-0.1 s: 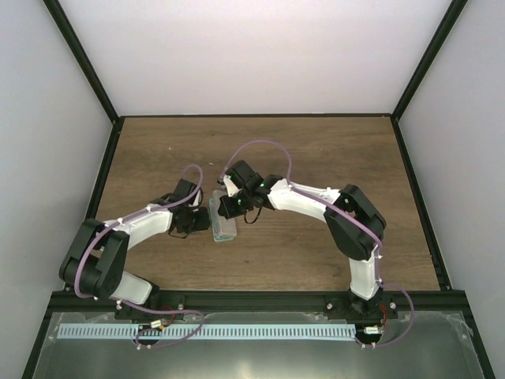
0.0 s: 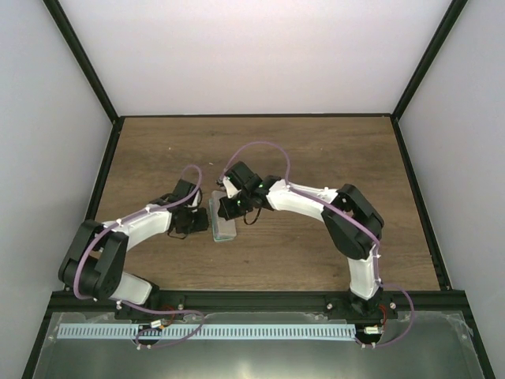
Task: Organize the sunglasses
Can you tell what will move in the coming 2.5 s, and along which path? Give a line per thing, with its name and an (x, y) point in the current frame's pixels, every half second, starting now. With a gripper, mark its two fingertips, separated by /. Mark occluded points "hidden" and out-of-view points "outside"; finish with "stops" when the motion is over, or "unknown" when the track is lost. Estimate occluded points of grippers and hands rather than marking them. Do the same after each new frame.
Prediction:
left gripper: (210, 215)/(211, 222) (191, 198)/(205, 204) (173, 181)/(200, 186) (151, 173)/(187, 173) (132, 178)/(171, 174) (133, 178)/(172, 179)
right gripper: (220, 216)/(219, 210) (258, 201)/(270, 198) (295, 186)/(321, 185) (331, 174)/(367, 179) (337, 174)/(376, 179) (329, 174)/(370, 176)

